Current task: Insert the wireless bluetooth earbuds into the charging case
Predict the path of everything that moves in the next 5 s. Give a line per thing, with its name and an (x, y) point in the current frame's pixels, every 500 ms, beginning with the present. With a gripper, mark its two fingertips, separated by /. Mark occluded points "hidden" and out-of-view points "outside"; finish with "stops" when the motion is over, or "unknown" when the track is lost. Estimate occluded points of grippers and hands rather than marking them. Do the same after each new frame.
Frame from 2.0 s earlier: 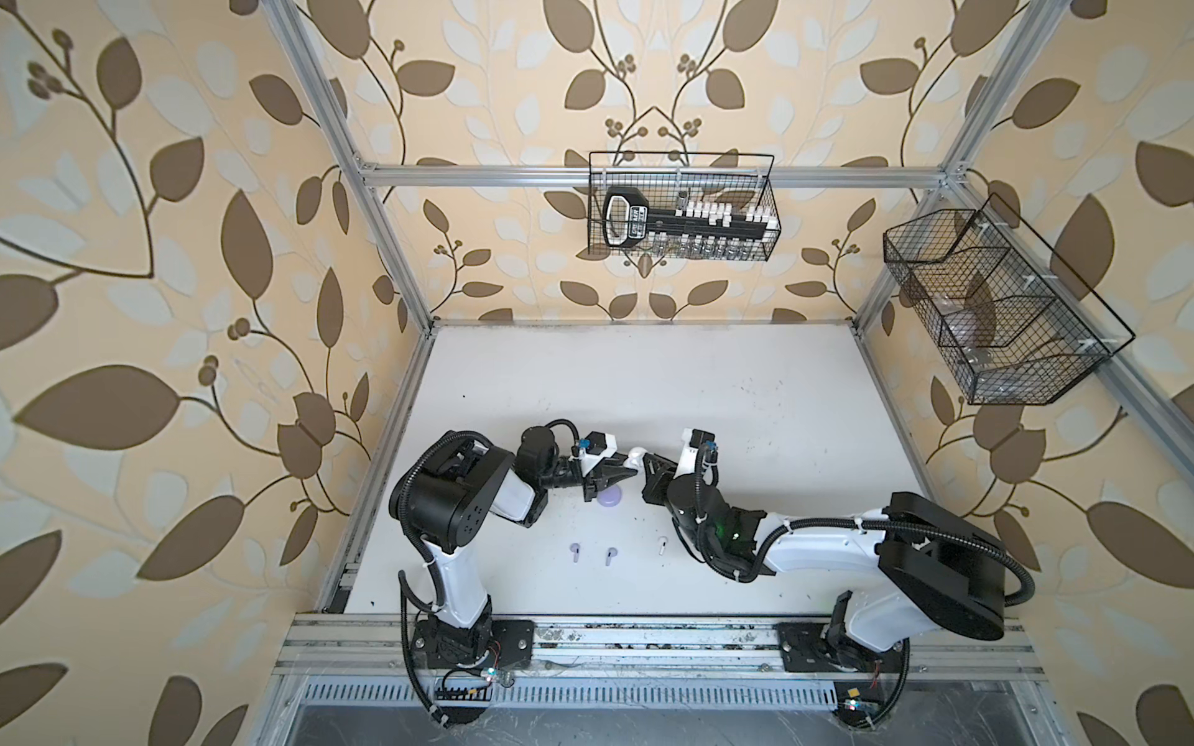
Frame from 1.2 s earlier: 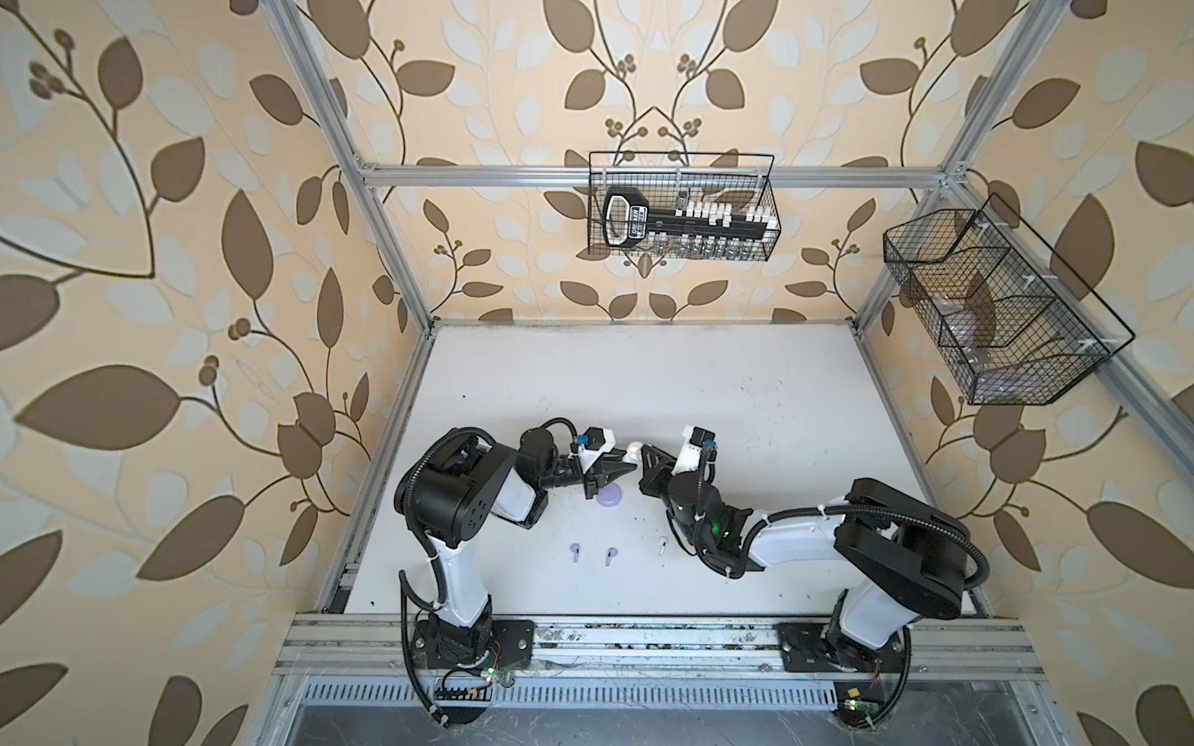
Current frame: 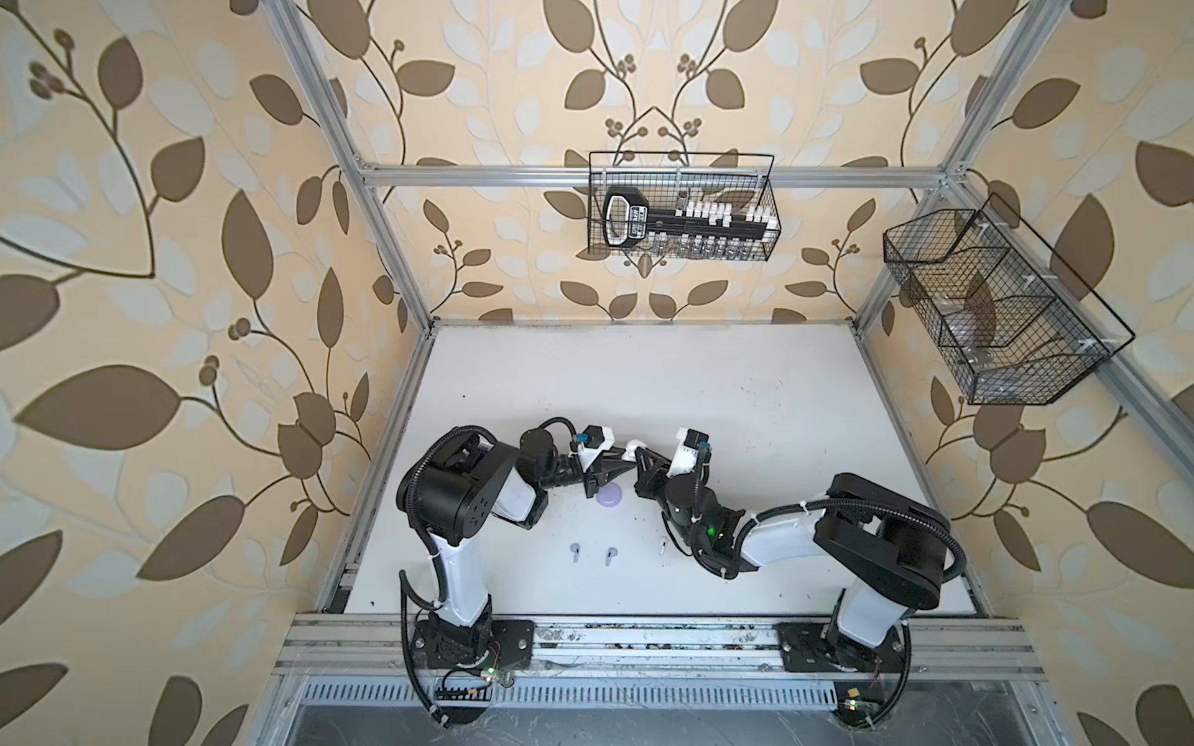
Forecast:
robot's right gripper: (638, 451)/(642, 452) (637, 452)/(643, 453) (636, 451)/(643, 454) (635, 451)/(645, 453) (641, 440)/(654, 444) (653, 444)/(668, 449) (658, 479)/(677, 483) (657, 519)/(677, 522) (652, 536)/(671, 539) (656, 540)/(672, 543) (660, 543)/(673, 545)

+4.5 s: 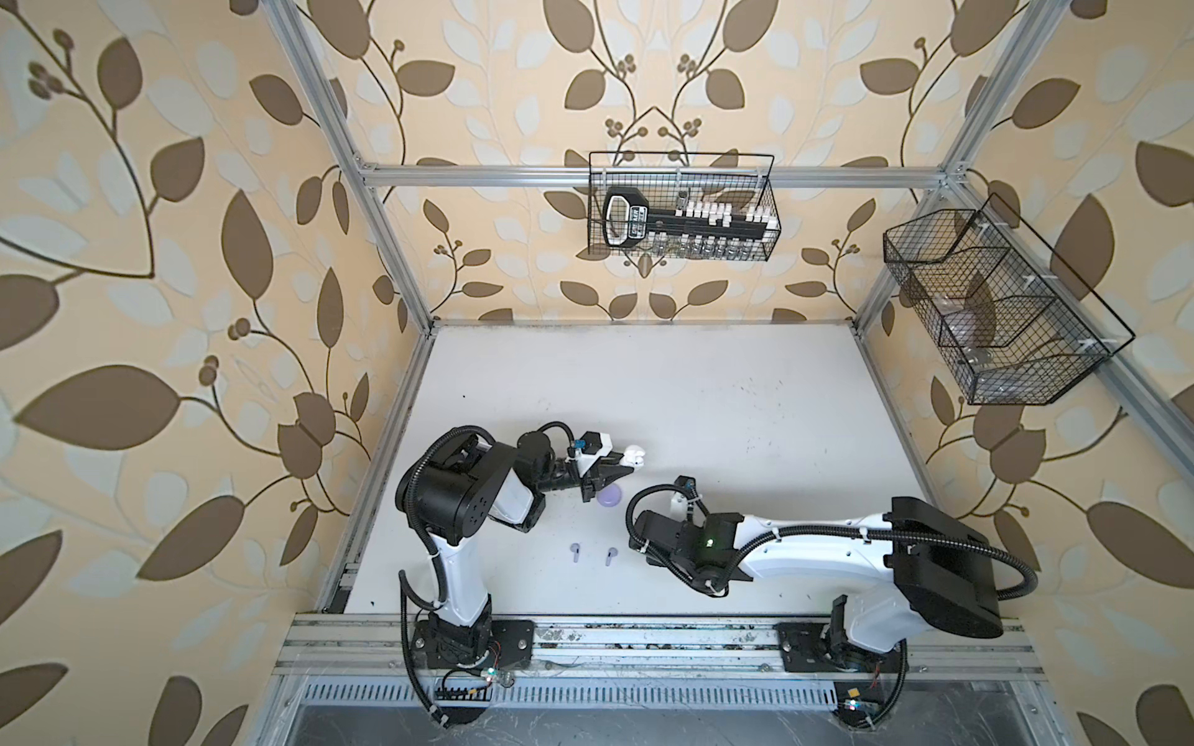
robot's right gripper: (656, 540)/(672, 543) (660, 543)/(673, 545) (657, 541)/(670, 544) (652, 540)/(665, 542) (652, 540)/(664, 541) (655, 541)/(666, 542) (655, 542)/(665, 542) (656, 542)/(665, 542) (657, 541)/(665, 541) (655, 534)/(663, 534) (646, 511)/(653, 511)

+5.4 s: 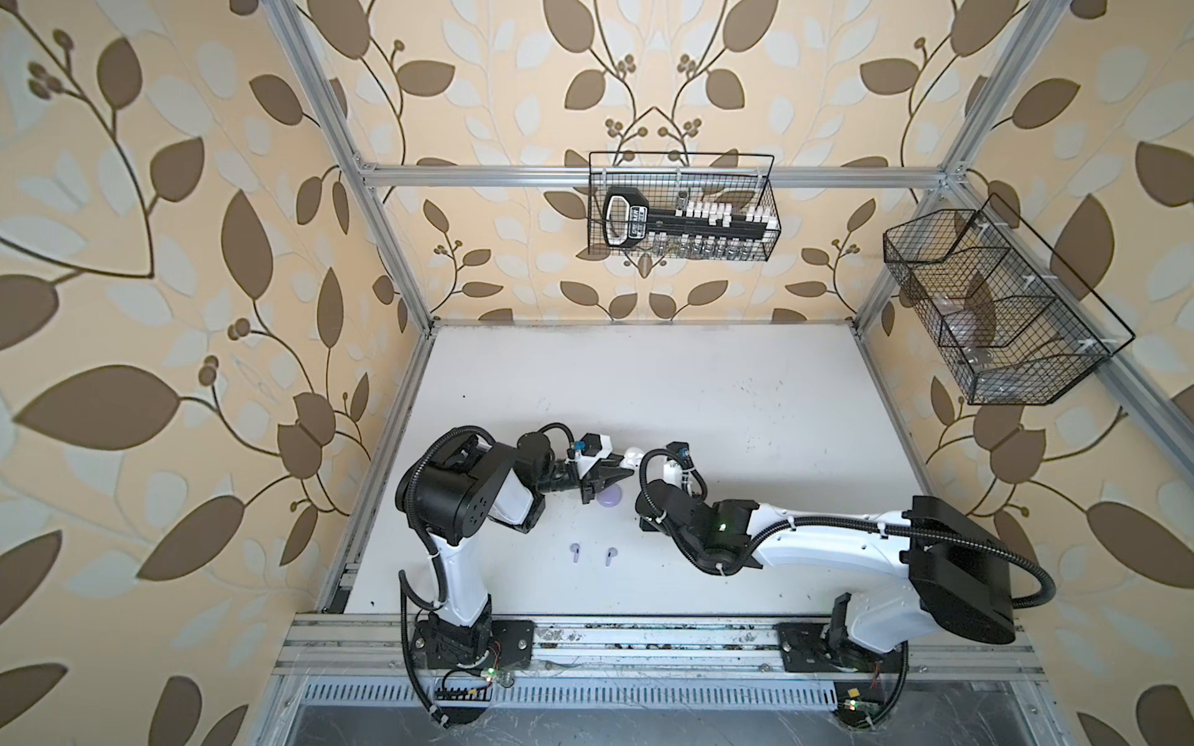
robot's right gripper: (647, 493)/(654, 493) (644, 461)/(651, 461) (632, 449)/(639, 449) (629, 450)/(635, 450) stops

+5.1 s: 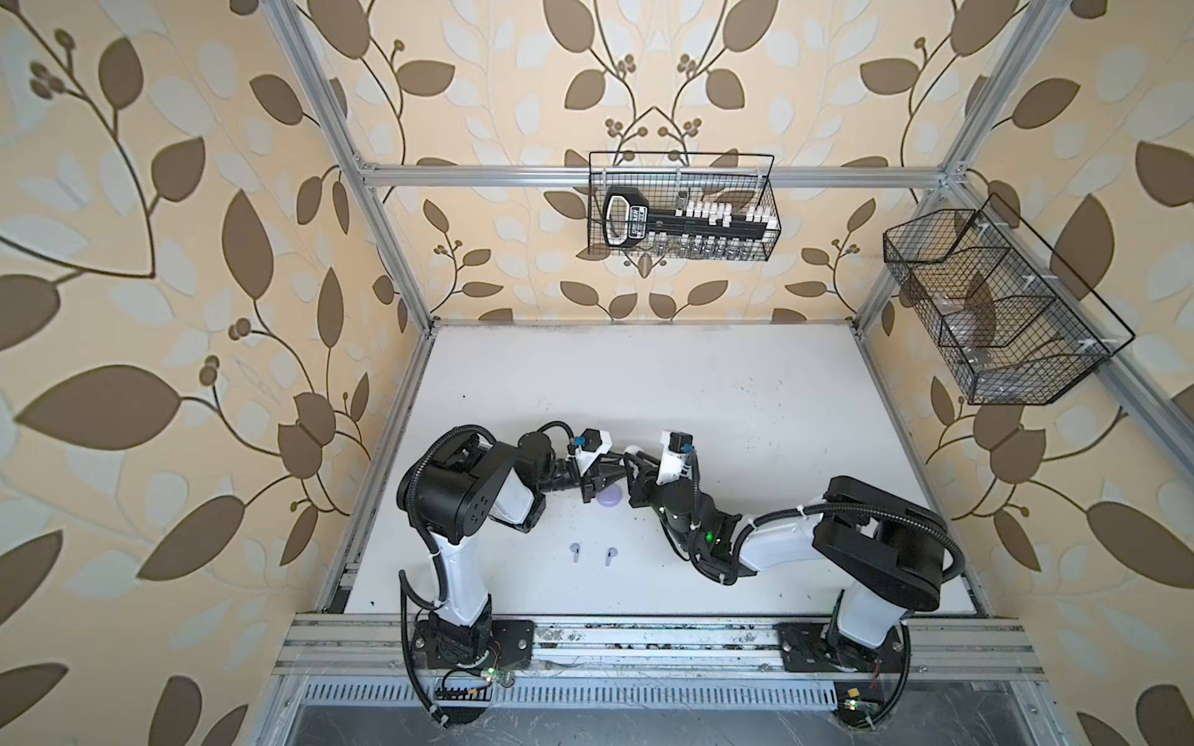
white charging case: (629, 455) (629, 457) (631, 459) (632, 463) (632, 471) (632, 474) (633, 475) (634, 480) (633, 481) (632, 476) (632, 457)
robot's right gripper: (625, 456)/(637, 455) (632, 449)/(646, 449) (641, 437)/(656, 436) (640, 404)/(657, 407) (625, 433)/(640, 434) (619, 449)/(633, 450) (618, 451)/(631, 452) (617, 457)/(630, 458) (619, 466)/(632, 467) (626, 460)/(640, 462) (672, 458)/(688, 461)

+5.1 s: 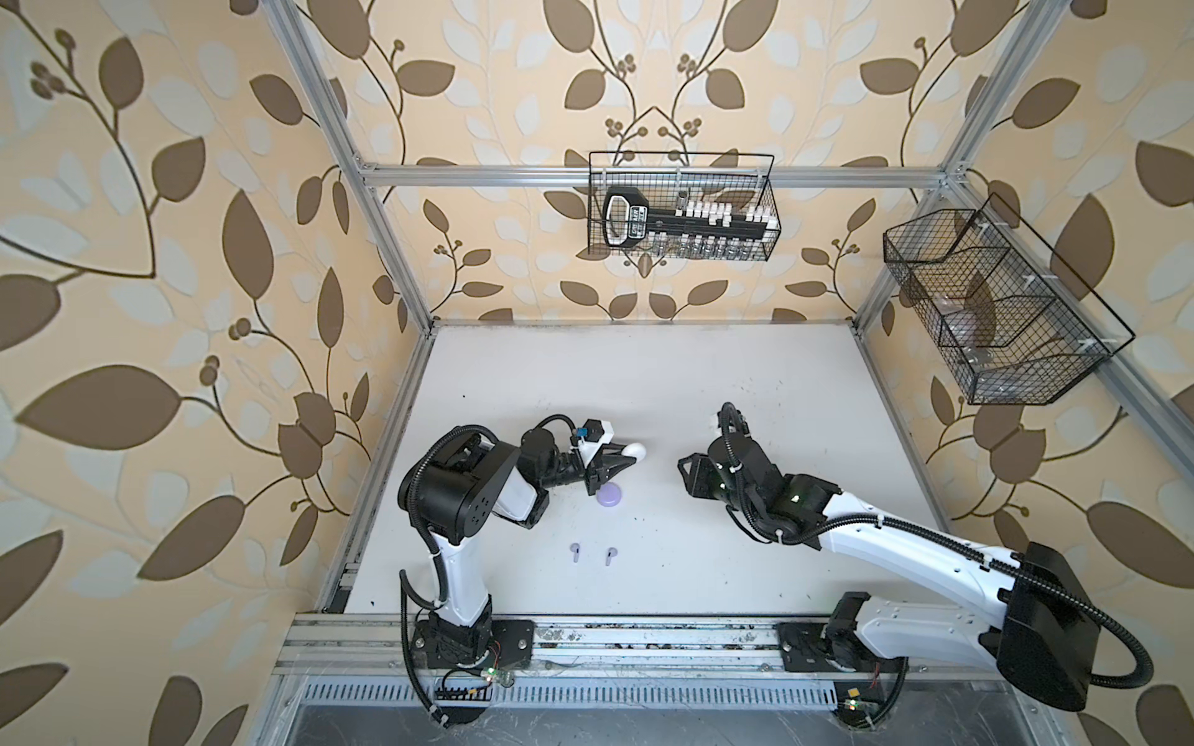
white charging case: (632, 451) (647, 435) (670, 434) (675, 448) stops
robot's left gripper: (631, 451)/(634, 459) (644, 436)/(648, 442) (665, 440)/(669, 443) (673, 450)/(678, 451) (672, 454)/(677, 455) (668, 456)/(677, 457) (664, 451)/(681, 453) (646, 439)/(665, 445) (620, 430)/(638, 443) (600, 425)/(618, 437) (595, 414)/(614, 426)
robot's right gripper: (679, 464)/(696, 467) (689, 473)/(706, 476) (703, 479)/(720, 483) (715, 493)/(730, 497) (714, 497)/(730, 502) (713, 498)/(729, 502) (711, 498)/(727, 502) (693, 494)/(711, 497) (637, 482)/(661, 480) (611, 491)/(637, 485) (594, 495)/(624, 487)

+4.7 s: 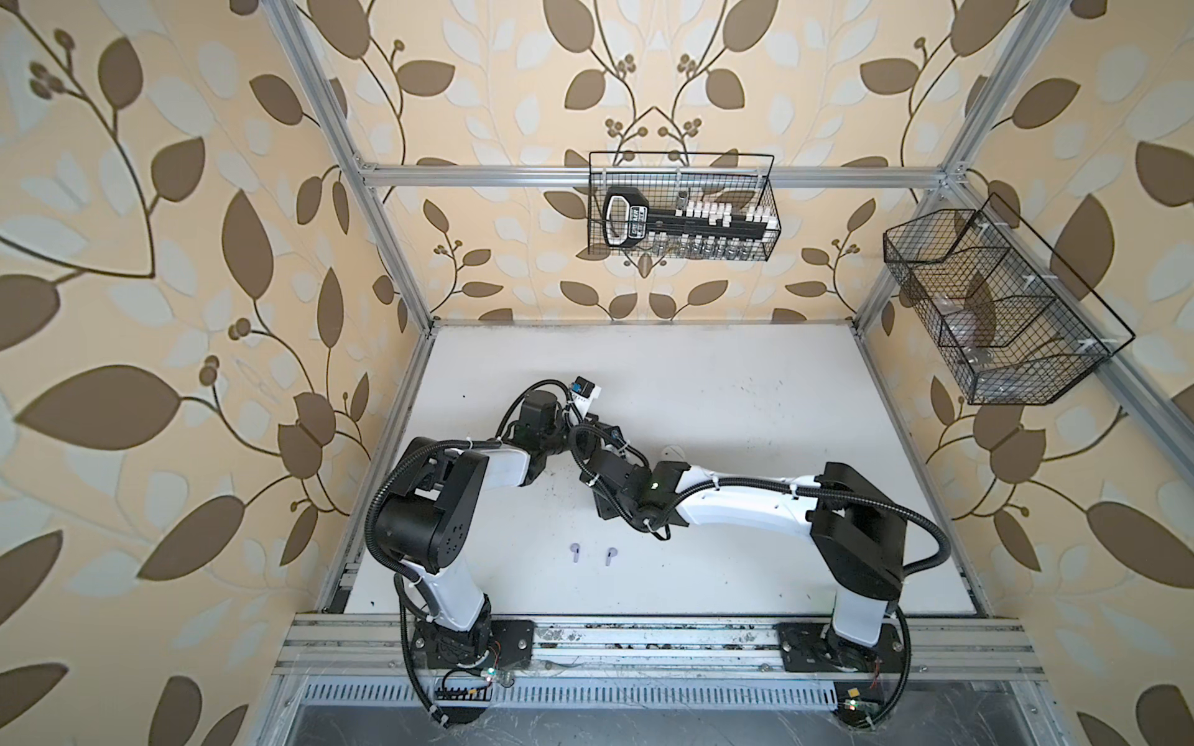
robot's left gripper: (597, 419)/(616, 431) (595, 415)/(614, 426) (593, 415)/(613, 425) (590, 414)/(611, 424) (589, 414)/(610, 424) (589, 414)/(610, 424) (599, 420)/(617, 430) (613, 428)/(623, 438) (627, 449)/(633, 462) (637, 460)/(641, 474) (644, 470)/(647, 484)
robot's right gripper: (599, 492)/(628, 484) (596, 499)/(626, 492) (597, 499)/(626, 492) (600, 498)/(623, 492) (599, 498)/(623, 492) (602, 496)/(622, 491) (612, 500)/(632, 491) (631, 504)/(651, 493) (641, 499)/(662, 488) stops

